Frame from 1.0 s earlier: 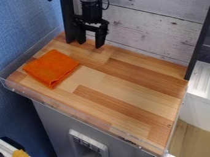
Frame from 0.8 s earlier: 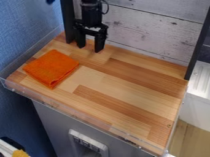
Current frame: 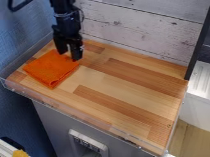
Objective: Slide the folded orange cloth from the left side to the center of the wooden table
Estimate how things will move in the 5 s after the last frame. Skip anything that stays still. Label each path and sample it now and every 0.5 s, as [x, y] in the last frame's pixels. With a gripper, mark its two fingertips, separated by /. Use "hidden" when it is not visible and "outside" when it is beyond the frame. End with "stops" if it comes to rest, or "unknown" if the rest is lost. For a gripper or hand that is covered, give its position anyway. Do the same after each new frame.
folded orange cloth: [51, 68] [51, 68] [51, 68] [51, 68] [62, 70] [89, 72] [107, 75] [111, 75] [115, 76] stops
black robot gripper: [62, 54]/[75, 61] [54, 56]/[63, 63] [54, 60]/[56, 61] [54, 67]/[56, 68] [66, 69]/[68, 71] [94, 72]/[96, 73] [113, 72]/[119, 73] [119, 66]/[131, 69] [124, 59]/[143, 65] [125, 50]/[147, 56] [122, 39]/[145, 45]

